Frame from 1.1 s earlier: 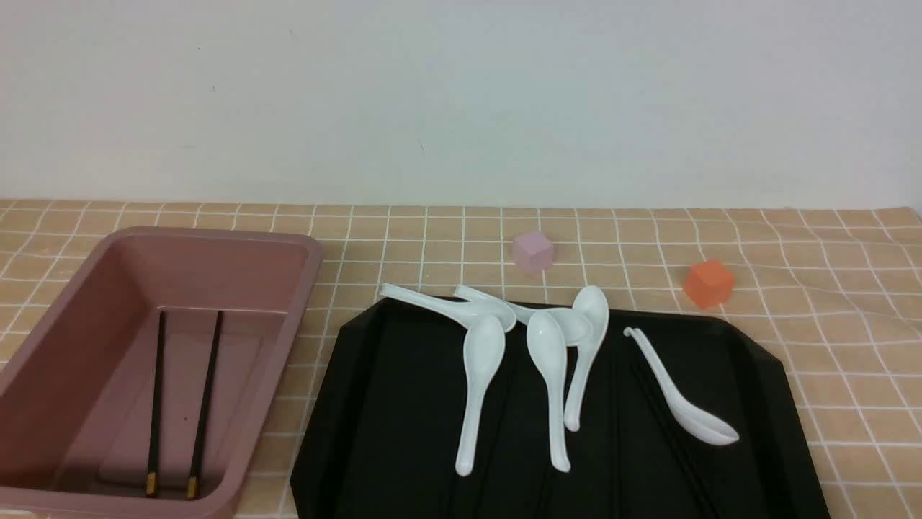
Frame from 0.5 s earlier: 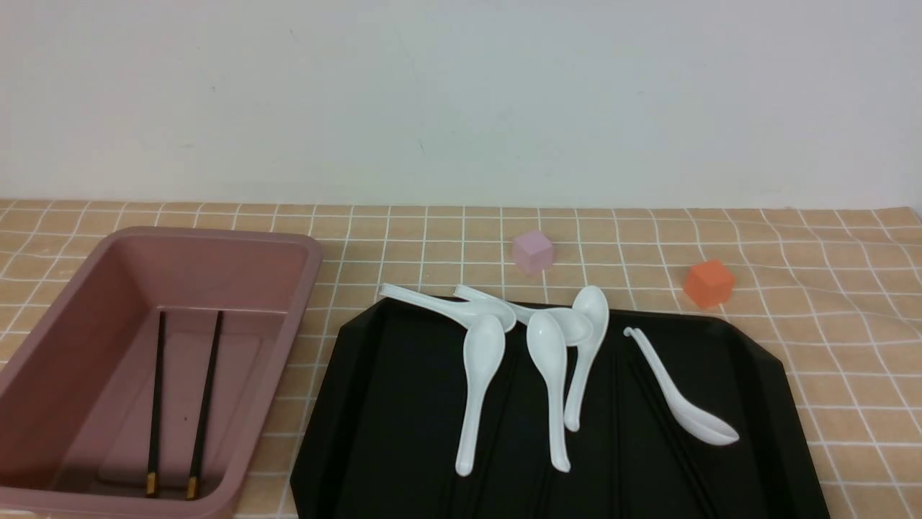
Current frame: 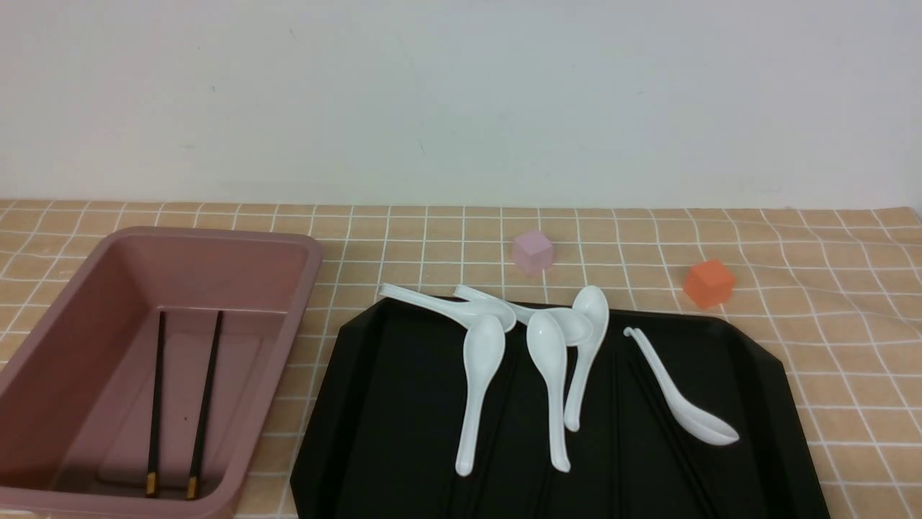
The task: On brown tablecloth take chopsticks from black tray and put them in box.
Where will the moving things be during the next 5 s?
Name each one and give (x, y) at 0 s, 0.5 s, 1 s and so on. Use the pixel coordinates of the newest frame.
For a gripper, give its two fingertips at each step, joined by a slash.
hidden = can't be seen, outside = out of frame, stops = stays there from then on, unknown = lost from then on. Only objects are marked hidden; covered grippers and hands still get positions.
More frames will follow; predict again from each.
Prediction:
black chopstick with gold end: (491, 437) (491, 437) (491, 437) (491, 437) (491, 437) (491, 437) hidden hidden hidden (458, 331) (349, 357)
black chopstick with gold end: (465, 438) (465, 438) (465, 438) (465, 438) (465, 438) (465, 438) hidden hidden hidden (451, 336) (337, 363)
robot's left gripper: outside outside outside outside outside outside outside outside (447, 518)/outside (407, 402)/(428, 403) (96, 398)/(117, 394)

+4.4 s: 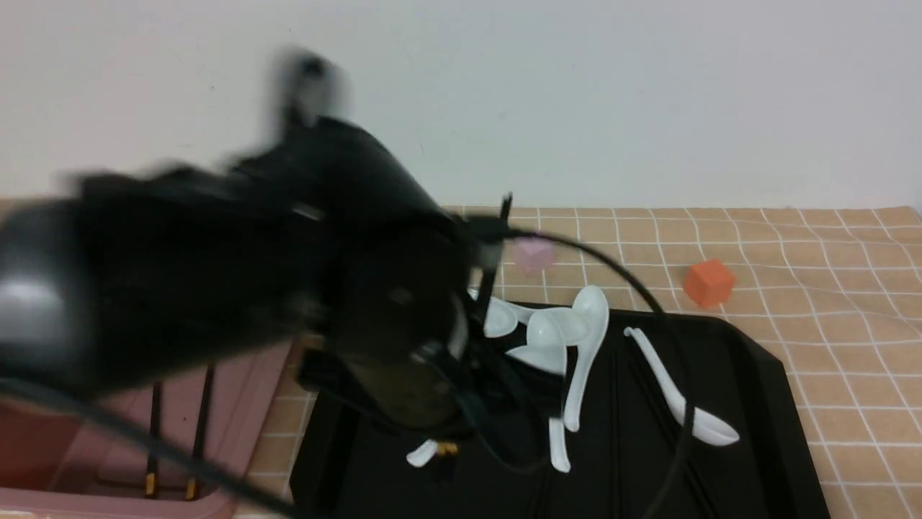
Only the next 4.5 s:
black chopstick with gold end: (480, 326) (371, 352) (261, 378) (191, 395) (182, 399) stops
black chopstick with gold end: (474, 330) (360, 358) (246, 386) (176, 402) stops
white soup spoon: (483, 398) (474, 393) (465, 388) (466, 389) (478, 395) (469, 388) (474, 392) stops
robot's left gripper: (442, 424)/(462, 426) (125, 387)/(147, 383) (119, 430)/(143, 425) (88, 409)/(107, 405) (108, 478)/(108, 478) outside outside outside stops

